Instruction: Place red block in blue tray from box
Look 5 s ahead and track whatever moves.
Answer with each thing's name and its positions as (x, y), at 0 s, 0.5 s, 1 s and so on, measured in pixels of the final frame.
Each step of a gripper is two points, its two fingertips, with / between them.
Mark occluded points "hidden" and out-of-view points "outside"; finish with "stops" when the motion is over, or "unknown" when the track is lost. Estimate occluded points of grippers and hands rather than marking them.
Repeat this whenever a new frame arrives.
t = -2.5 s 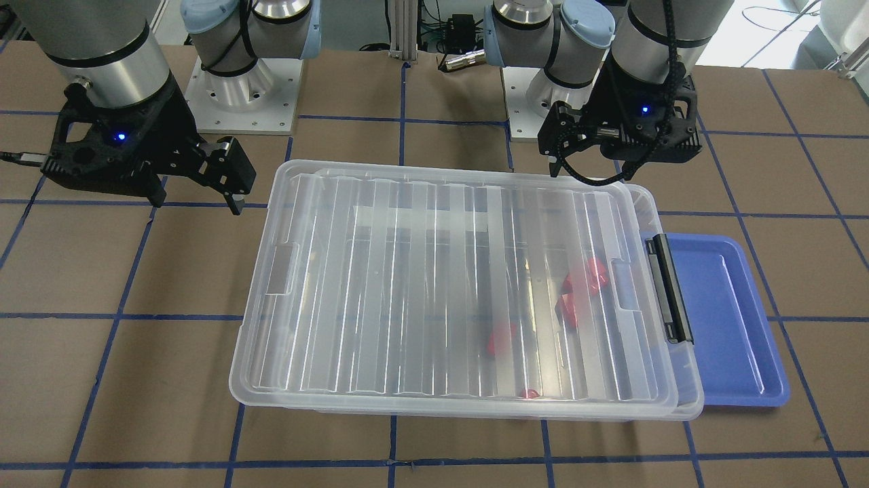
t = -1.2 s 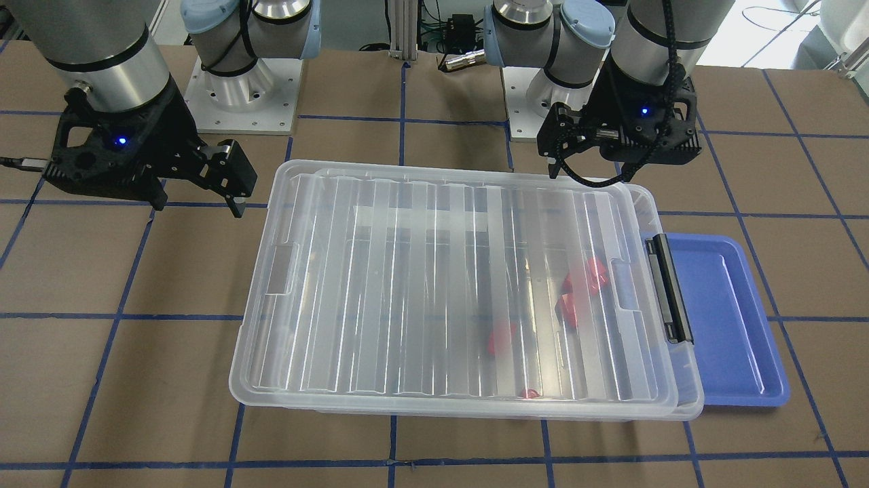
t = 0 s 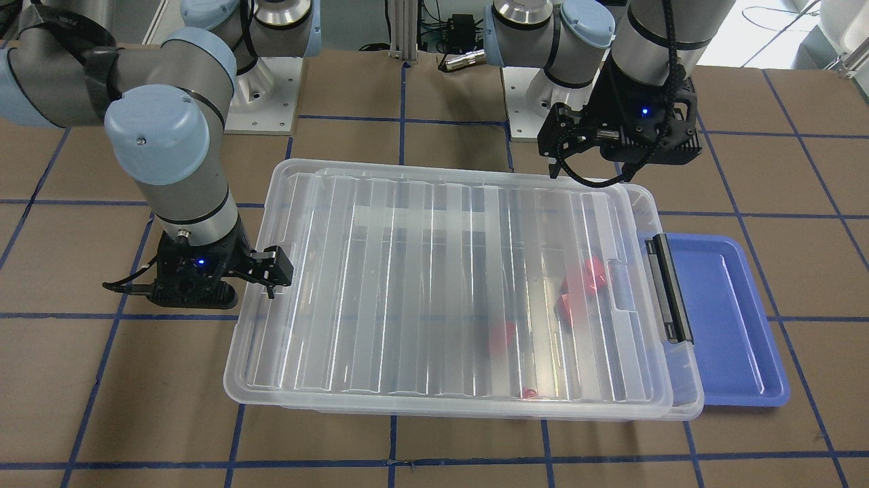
clear plastic box lid: (449, 286) (426, 285) (402, 284) (377, 283) (352, 282) (327, 281) (314, 281) stops
robot's left gripper: (620, 178)/(554, 175) (620, 179)/(554, 175) (607, 186)/(544, 183) (602, 196)/(541, 193) (613, 232)/(553, 228) (625, 266)/(570, 266) (601, 280)/(551, 285) (592, 286)/(545, 292) (590, 294)/(545, 301) (588, 298)/(543, 303) (583, 306)/(542, 311)
robot's right gripper: (270, 292)/(208, 290) (246, 294)/(181, 292) (203, 299)/(137, 295) (163, 300)/(96, 291) (121, 296)/(54, 285) (109, 294)/(41, 283) (149, 259)/(78, 252) (224, 198)/(152, 190) (238, 190)/(167, 182) stops

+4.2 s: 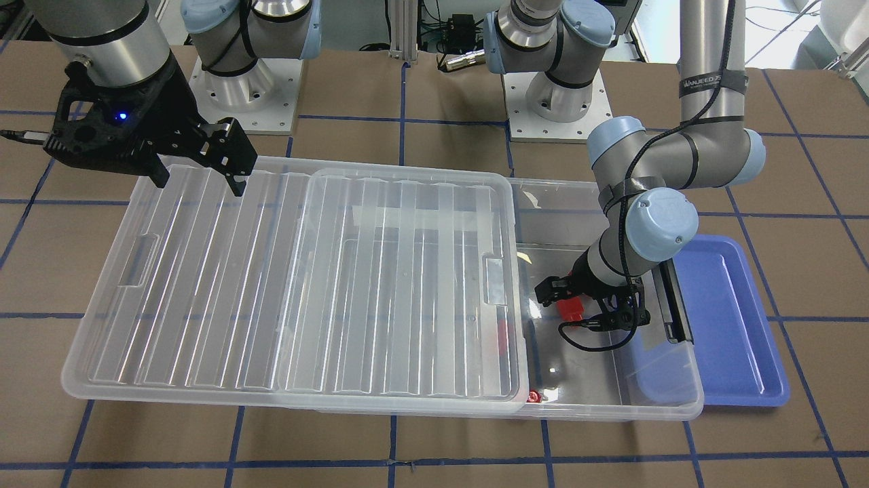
clear plastic box lid: (314, 281) (314, 281) (314, 281) (314, 281) (314, 281) (314, 281) (314, 281) (314, 281) (315, 281) (349, 283) (387, 284)
red block: (570, 310) (572, 313) (573, 313) (573, 309) (589, 296) (630, 271) (676, 248) (715, 265) (750, 286) (739, 300) (730, 317)
robot's left gripper: (589, 295)/(544, 302) (587, 298)/(543, 304) (581, 309)/(542, 314) (569, 312)/(552, 314) (583, 295)/(564, 297) (623, 260)/(601, 261) (679, 244)/(654, 242) (748, 261)/(725, 259) (754, 286)/(733, 283) (733, 301)/(715, 299) (731, 324)/(713, 322)
robot's right gripper: (238, 190)/(168, 182) (238, 190)/(167, 182) (238, 189)/(167, 182) (237, 190)/(167, 182) (219, 193)/(147, 186) (100, 205)/(25, 205) (67, 241)/outside (85, 254)/(20, 255) (107, 256)/(43, 260) (136, 264)/(72, 270) (199, 267)/(136, 271)

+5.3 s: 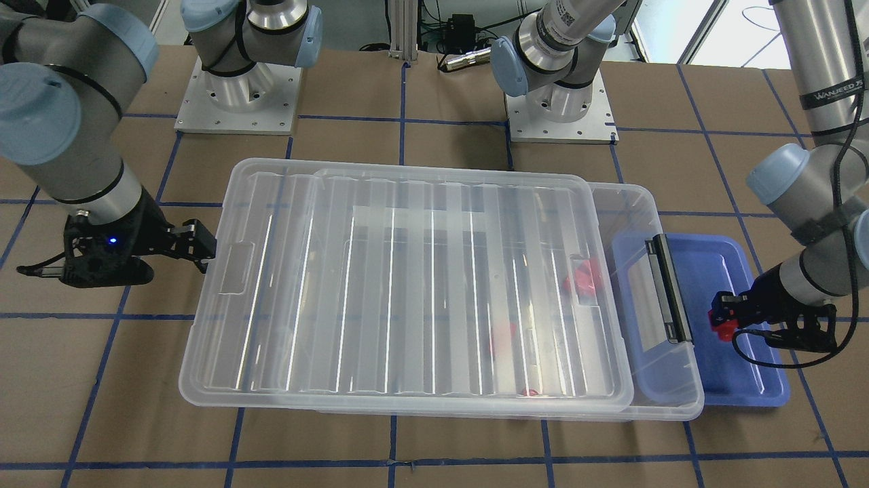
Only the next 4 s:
clear plastic box lid: (409, 285) (427, 285) (446, 286) (455, 286) stops
robot's left gripper: (749, 322)/(715, 319) (788, 288)/(730, 279) (706, 247)/(640, 240) (600, 205)/(535, 202) (603, 183)/(538, 180) (608, 174)/(541, 170) (613, 166)/(544, 162) stops
robot's right gripper: (234, 266)/(171, 270) (251, 266)/(187, 271) (239, 216)/(166, 217) (242, 182)/(166, 181) stops

